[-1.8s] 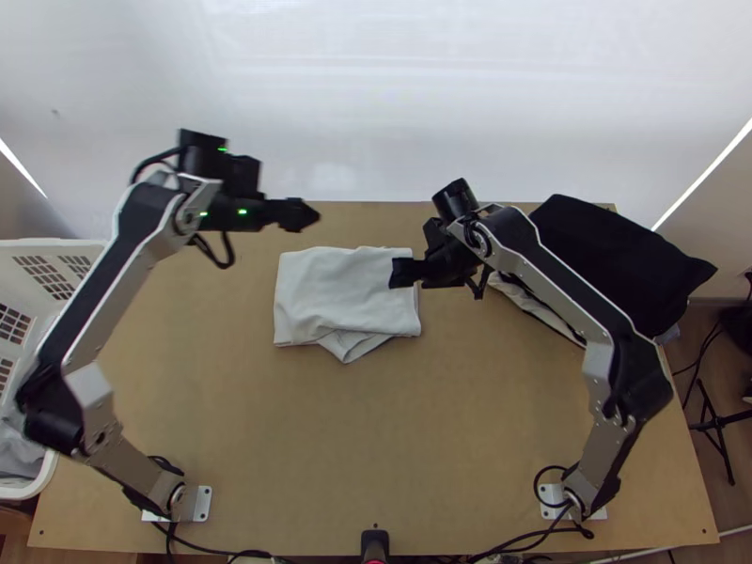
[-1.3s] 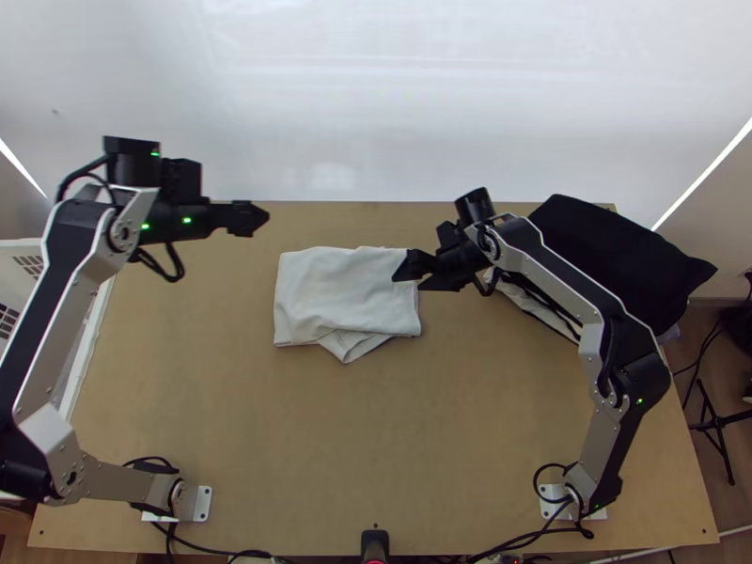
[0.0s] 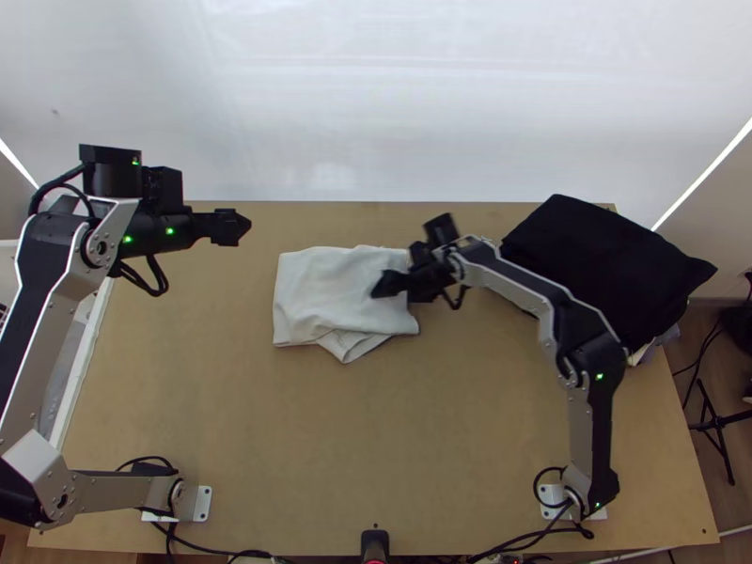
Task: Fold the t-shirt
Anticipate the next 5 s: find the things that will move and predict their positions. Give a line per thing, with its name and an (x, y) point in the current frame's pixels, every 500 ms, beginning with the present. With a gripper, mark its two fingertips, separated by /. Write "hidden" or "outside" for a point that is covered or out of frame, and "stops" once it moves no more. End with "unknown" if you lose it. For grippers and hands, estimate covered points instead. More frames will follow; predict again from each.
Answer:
white folded t-shirt: (345, 298) (336, 293) (354, 276) (360, 278) (364, 284) (364, 287) (360, 283) (382, 257) (450, 201) (529, 176) (574, 180)
robot's left gripper: (211, 226)/(252, 226) (187, 232)/(229, 231) (179, 234)/(221, 232) (176, 236)/(218, 234) (162, 229)/(206, 228) (159, 226)/(203, 225) (151, 225)/(195, 223) (146, 226)/(190, 224) (148, 226)/(192, 223) (152, 226)/(195, 224) (157, 225)/(200, 224)
robot's right gripper: (366, 296)/(393, 301) (359, 280)/(365, 281) (378, 258)/(383, 259) (382, 261)/(391, 262) (393, 265)/(425, 266) (398, 282)/(430, 282) (365, 291)/(388, 290) (388, 240)/(394, 240) (446, 181)/(453, 182) (540, 147)/(547, 151) (576, 160)/(583, 162)

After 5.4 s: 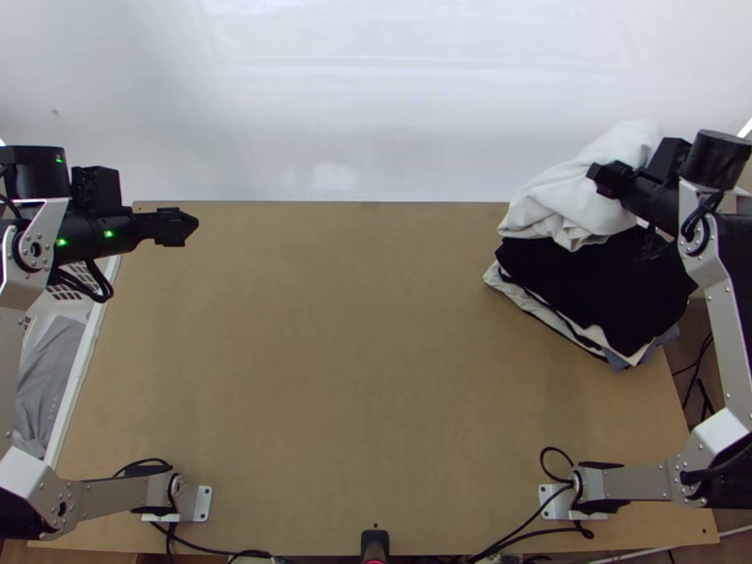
white folded t-shirt: (584, 192) (592, 219) (603, 234) (615, 239) (614, 240) (612, 240) (608, 245) stops
robot's right gripper: (591, 169)/(598, 172) (608, 207)/(614, 210) (624, 231)/(649, 245) (672, 233)/(720, 256) (677, 235)/(729, 257) (642, 201)/(694, 213) (600, 250)/(643, 261) (595, 261)/(638, 271) (639, 191)/(695, 203) (559, 195)/(606, 199) (540, 233)/(583, 238)

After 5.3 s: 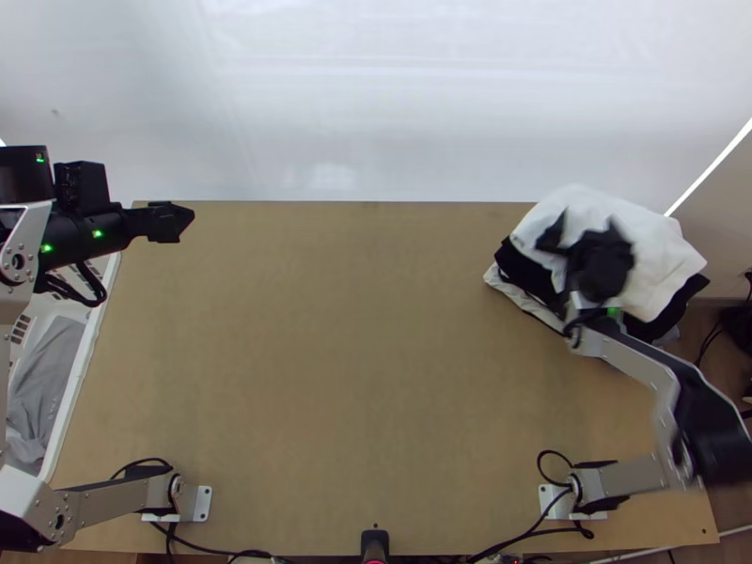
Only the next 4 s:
robot's left gripper: (154, 218)/(197, 215) (154, 212)/(197, 208) (156, 218)/(199, 214) (147, 217)/(191, 214) (98, 234)/(151, 233) (86, 279)/(145, 280) (126, 321)/(177, 322) (150, 339)/(194, 339) (154, 341)/(198, 341)
robot's right gripper: (566, 202)/(615, 210) (640, 195)/(690, 213) (619, 238)/(659, 256) (644, 214)/(690, 235) (744, 210)/outside (628, 321)/(704, 316) (549, 325)/(603, 314) (535, 341)/(583, 332) (535, 343)/(583, 334)

